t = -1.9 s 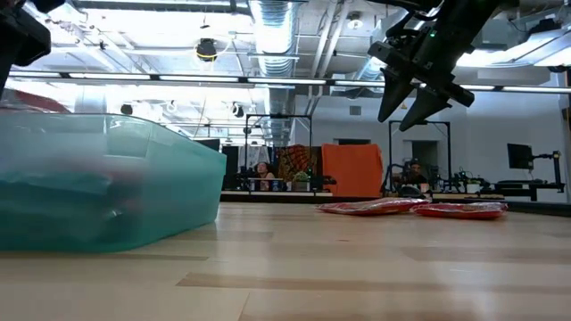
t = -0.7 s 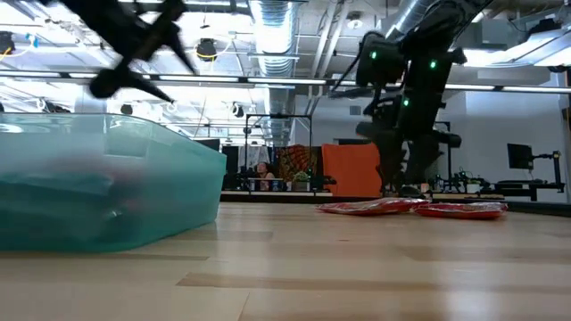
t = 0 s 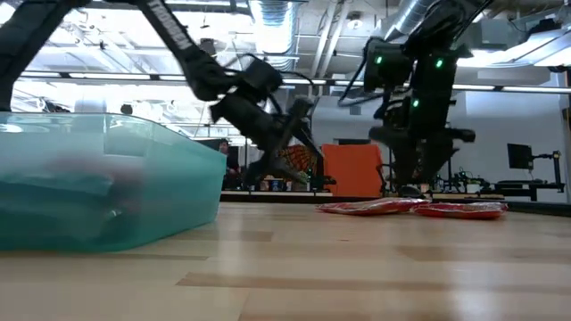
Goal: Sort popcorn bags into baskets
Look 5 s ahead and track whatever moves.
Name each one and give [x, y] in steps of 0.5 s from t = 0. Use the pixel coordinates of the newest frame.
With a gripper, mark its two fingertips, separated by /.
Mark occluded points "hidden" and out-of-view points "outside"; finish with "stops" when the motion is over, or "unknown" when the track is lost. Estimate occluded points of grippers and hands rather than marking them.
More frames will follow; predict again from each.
red popcorn bag: [373, 207] [341, 205] [330, 204] [327, 203] [298, 170] [211, 90] [135, 106] [58, 122] [46, 159] [58, 166] [58, 166]
robot's left gripper: [310, 178]/[324, 155] [311, 195]/[331, 178] [303, 217]/[324, 200] [316, 222]/[326, 213] [318, 175]/[319, 174] [206, 66]/[206, 66] [68, 81]/[69, 81] [20, 101]/[22, 100] outside/[15, 112] [1, 113]/[50, 88] [164, 79]/[185, 52]
robot's right gripper: [404, 184]/[424, 181] [377, 210]/[395, 208] [357, 203]/[376, 204] [363, 199]/[381, 199] [385, 133]/[402, 138] [393, 126]/[411, 130] [392, 127]/[410, 131] [392, 126]/[410, 131] [393, 127]/[410, 131] [397, 131]/[415, 134] [465, 195]/[491, 191]

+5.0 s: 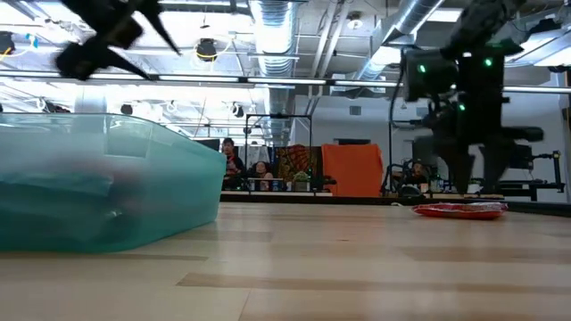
red popcorn bag: [459, 210] [423, 209] [383, 209] [368, 209] [358, 208] [340, 205] [299, 158] [229, 93] [117, 77] [98, 93] [96, 115]
robot's left gripper: [158, 77]/[179, 50] [251, 137]/[266, 113] [300, 187]/[315, 162] [297, 203]/[318, 182] [303, 215]/[324, 193] [308, 222]/[328, 200] [316, 195]/[317, 194] [237, 77]/[237, 76] [130, 84]/[131, 83] [124, 88]/[125, 86] [134, 103]/[140, 96]
robot's right gripper: [462, 192]/[488, 188] [445, 208]/[472, 209] [365, 194]/[385, 204] [397, 191]/[412, 195] [387, 214]/[394, 216] [360, 211]/[366, 213] [367, 152]/[369, 153] [390, 113]/[390, 113] [388, 127]/[389, 127] stops

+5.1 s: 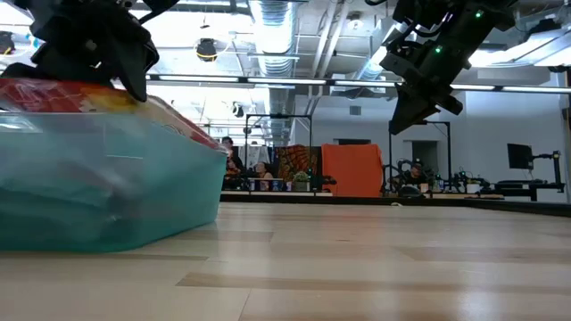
red popcorn bag: [96, 119] [103, 165] stops
robot's left gripper: [132, 105]/[142, 93] [91, 101]/[116, 75] [83, 101]/[95, 87] [33, 133]/[34, 133] [60, 101]/[61, 101] [45, 137]/[45, 137] [10, 135]/[10, 135] [122, 30]/[122, 30] [123, 11]/[123, 11] outside [114, 8]/[114, 8]
robot's right gripper: [390, 129]/[391, 129] [389, 128]/[390, 129] [388, 127]/[389, 128] [389, 127]/[389, 127] [389, 128]/[390, 128] [390, 128]/[391, 129] [389, 128]/[390, 128] [349, 60]/[349, 62] [382, 22]/[382, 23] [423, 2]/[422, 4] outside

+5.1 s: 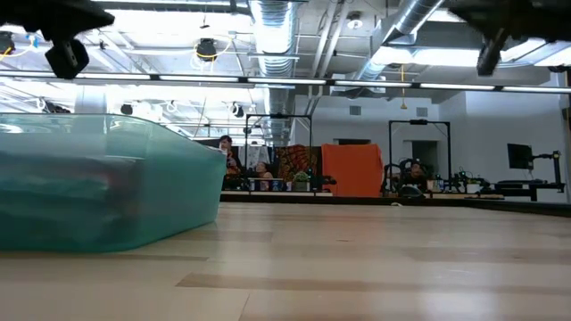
robot's left gripper: [114, 14]/[114, 14] [117, 69]/[117, 69] [112, 74]/[112, 74] [101, 63]/[101, 63] outside outside [35, 30]/[35, 30] stops
robot's right gripper: [452, 4]/[451, 8] [441, 43]/[439, 46] [435, 67]/[435, 70] [434, 106]/[434, 109] stops

